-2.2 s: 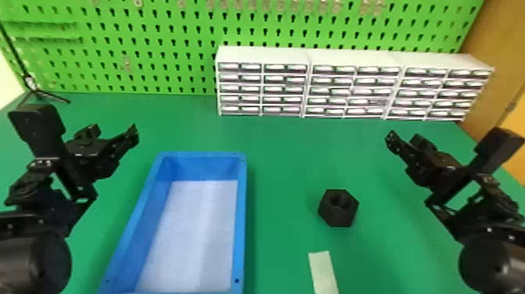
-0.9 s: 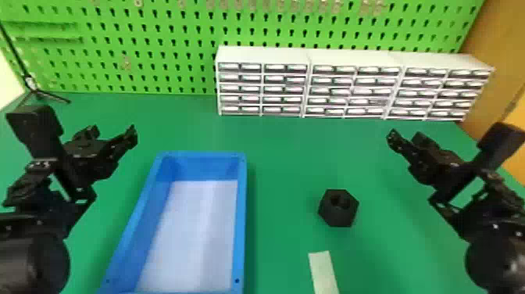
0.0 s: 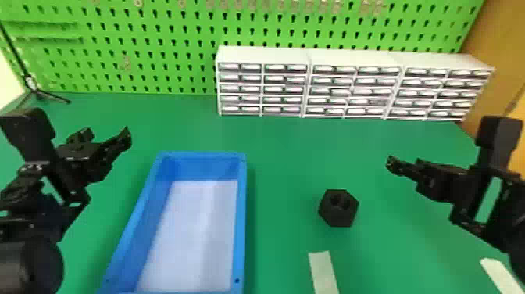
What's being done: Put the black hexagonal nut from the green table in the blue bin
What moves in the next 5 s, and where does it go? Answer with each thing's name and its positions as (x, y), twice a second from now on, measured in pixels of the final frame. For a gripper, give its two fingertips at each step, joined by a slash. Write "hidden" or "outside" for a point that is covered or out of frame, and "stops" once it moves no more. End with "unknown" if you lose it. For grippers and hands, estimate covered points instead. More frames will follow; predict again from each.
robot's right gripper: (389, 159)/(414, 162) (390, 178)/(417, 181) (386, 190)/(413, 192) (383, 186)/(410, 187) (378, 184)/(406, 184) (377, 183)/(404, 183) (376, 184)/(403, 184) (374, 184)/(401, 184) (372, 184)/(399, 184) (370, 181)/(397, 181) (346, 182)/(371, 181)

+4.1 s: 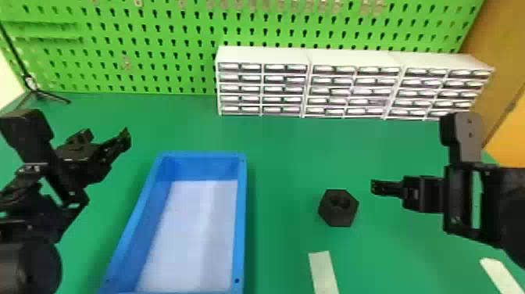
robot's right gripper: (372, 184)/(399, 184) (366, 179)/(393, 179) (342, 184)/(367, 182) (326, 193)/(350, 190) (320, 193)/(343, 190) (318, 193)/(341, 190) (317, 197)/(339, 193) (315, 199)/(337, 196) (315, 204)/(336, 200) (315, 208)/(336, 204) (315, 210)/(336, 206)

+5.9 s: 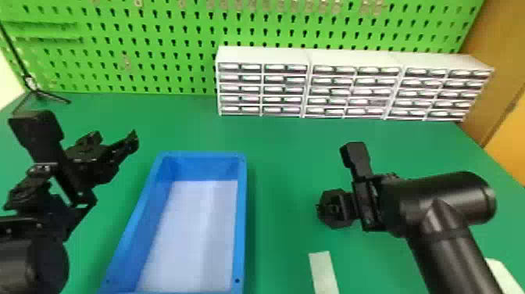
black hexagonal nut: (337, 209) (336, 208) (355, 190) (390, 152) (412, 101) (347, 80) (283, 60) (230, 96) (206, 120) (197, 131) (195, 172)
robot's right gripper: (318, 210)/(327, 209) (317, 208)/(325, 207) (338, 190)/(346, 189) (372, 148)/(380, 148) (392, 95)/(402, 96) (351, 51)/(362, 50) (263, 67)/(273, 63) (210, 106)/(220, 100) (186, 131)/(194, 125) (176, 144)/(185, 137) (174, 156)/(194, 141)

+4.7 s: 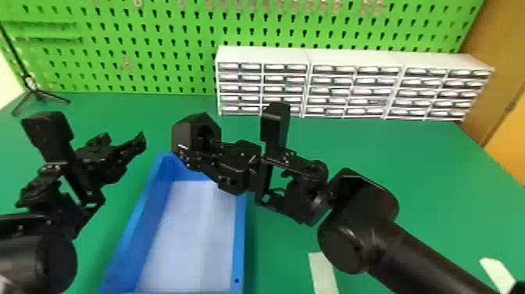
black hexagonal nut: (197, 136) (194, 197) (192, 202) stops
robot's left gripper: (107, 136)/(140, 135) (107, 136)/(140, 135) (106, 136)/(139, 135) (105, 138)/(138, 136) (103, 137)/(136, 135) (99, 133)/(133, 131) (93, 135)/(127, 133) (87, 133)/(121, 130) (81, 129)/(115, 125) (77, 127)/(113, 123) (85, 123)/(120, 120)
robot's right gripper: (175, 147)/(186, 139) (174, 157)/(195, 142) (182, 153)/(202, 139) (220, 132)/(240, 122) (260, 118)/(280, 114) (302, 117)/(322, 117) (339, 128)/(359, 130) (377, 130)/(399, 135) (392, 130)/(414, 136) (393, 126)/(415, 131) (393, 124)/(415, 130)

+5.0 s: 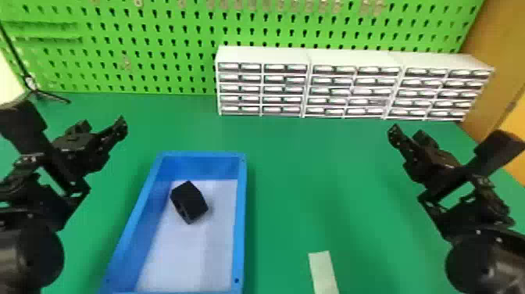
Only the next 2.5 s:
robot's left gripper: (85, 123)/(120, 120) (94, 123)/(128, 120) (99, 122)/(134, 119) stops

